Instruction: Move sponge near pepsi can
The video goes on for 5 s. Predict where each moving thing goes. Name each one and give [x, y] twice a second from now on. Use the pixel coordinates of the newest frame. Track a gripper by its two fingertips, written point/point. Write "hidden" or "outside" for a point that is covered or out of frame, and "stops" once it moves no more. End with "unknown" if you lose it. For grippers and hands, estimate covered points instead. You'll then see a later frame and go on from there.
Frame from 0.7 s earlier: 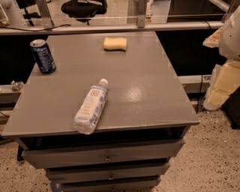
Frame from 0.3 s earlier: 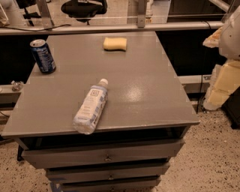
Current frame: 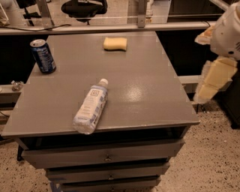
robot gripper: [198, 100]/[196, 40] [175, 83]/[178, 32] [156, 72]/[165, 28] [149, 69]/[160, 29] [143, 70]/[155, 32] [132, 67]/[147, 33] [125, 61]/[140, 33] [118, 54]/[134, 33] [115, 51]/[129, 35] [114, 48]/[124, 37] [115, 47]/[121, 38]

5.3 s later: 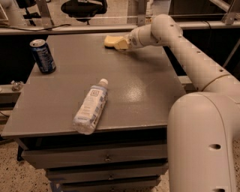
yellow sponge: [116, 42] [111, 40] [106, 41] [98, 46] [90, 50] [81, 53] [73, 57] [70, 60] [67, 62] [68, 61] [70, 63]
robot gripper: [115, 47]/[121, 39] [111, 45]/[117, 36] [106, 46]/[113, 36] [99, 52]/[105, 39] [92, 56]/[96, 41] [84, 59]/[88, 44] [77, 62]/[79, 47] [74, 65]/[76, 49] [71, 67]/[73, 51] [71, 67]/[74, 48] [71, 72]/[78, 42]

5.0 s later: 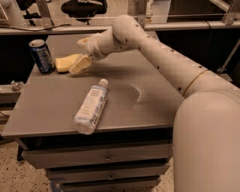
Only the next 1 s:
robot gripper: [71, 72]/[78, 42] [76, 73]/[84, 38] [87, 67]/[95, 33]

